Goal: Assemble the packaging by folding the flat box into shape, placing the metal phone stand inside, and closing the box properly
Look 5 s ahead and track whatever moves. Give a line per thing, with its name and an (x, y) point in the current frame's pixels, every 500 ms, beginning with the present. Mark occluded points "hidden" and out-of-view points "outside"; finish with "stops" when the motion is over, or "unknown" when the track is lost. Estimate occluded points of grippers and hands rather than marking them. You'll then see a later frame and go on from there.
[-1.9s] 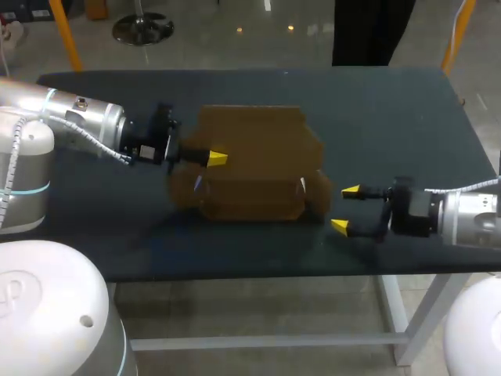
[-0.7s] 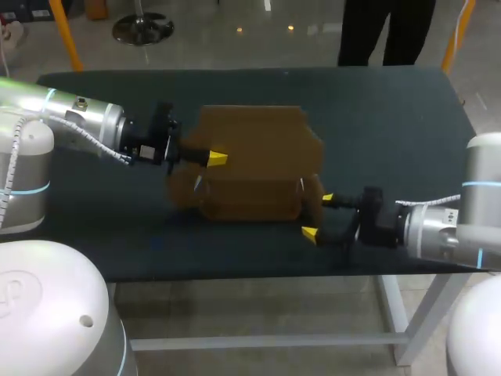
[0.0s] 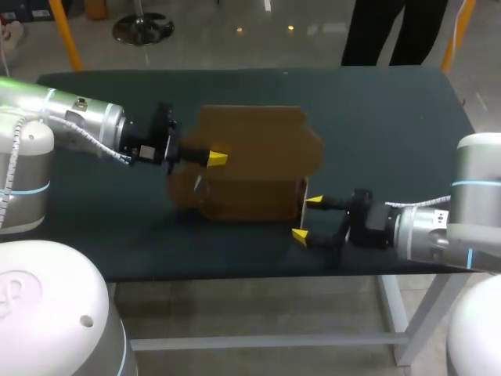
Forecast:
robot's right gripper: (306, 217) (309, 219) (324, 220) (338, 211) (328, 204) (315, 201) (306, 200) (303, 202) (303, 203) (301, 201) (298, 199)

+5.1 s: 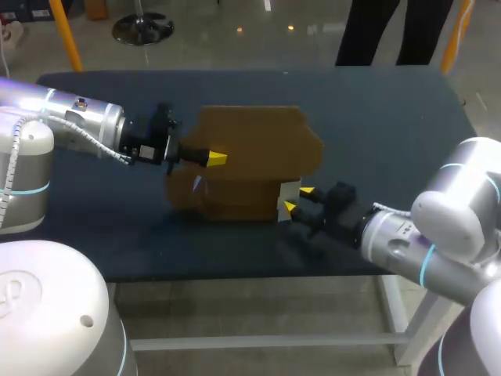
cardboard box: (245, 164) (245, 163) (244, 163) (244, 163) (244, 163) (244, 164) (244, 166) (247, 182) (262, 188) (273, 193) (282, 193)
robot's left gripper: (219, 156) (219, 156) (219, 156) (219, 156) (219, 156) (218, 156) (219, 155) (213, 153) (203, 157) (192, 163) (182, 165)
robot's right gripper: (298, 198) (297, 197) (296, 194) (297, 192) (297, 191) (298, 191) (298, 190) (303, 191) (315, 189) (318, 185) (319, 180)

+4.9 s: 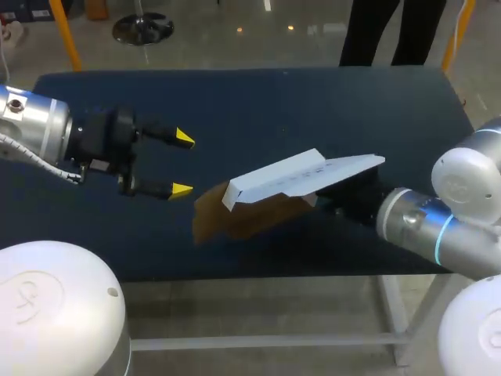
cardboard box: (280, 193) (290, 193) (297, 187) (301, 171) (305, 159) (315, 147) (307, 142) (298, 136) (291, 136) (284, 142) (274, 151)
robot's left gripper: (184, 164) (176, 167) (171, 167) (166, 164) (164, 160) (171, 154) (174, 150) (168, 155) (166, 156) (159, 156) (165, 157)
robot's right gripper: (318, 181) (322, 179) (321, 177) (323, 173) (324, 169) (329, 168) (335, 162) (340, 169) (341, 174) (339, 183) (329, 187)

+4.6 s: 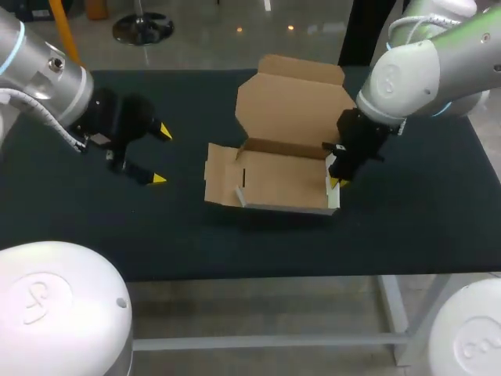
cardboard box: (283, 143) (272, 153) (262, 163) (261, 166) stops
robot's right gripper: (338, 184) (327, 188) (322, 195) (321, 195) (318, 197) stops

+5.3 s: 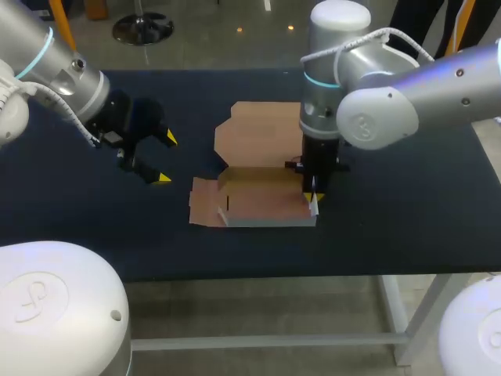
robot's left gripper: (166, 159) (166, 159) (166, 159) (166, 159) (166, 159) (166, 159) (166, 159) (166, 159) (166, 165) (164, 181) (161, 180)

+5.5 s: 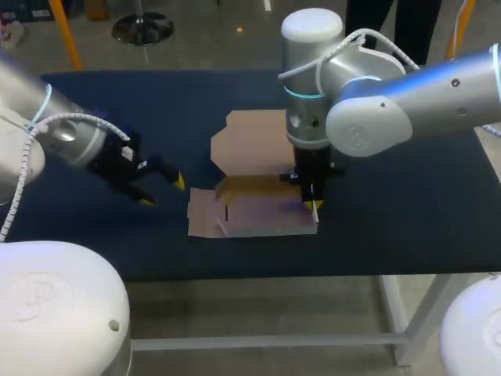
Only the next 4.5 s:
robot's left gripper: (163, 191) (173, 200) (182, 207) (192, 209) (199, 204) (214, 196) (215, 192) (182, 192) (165, 198) (165, 207)

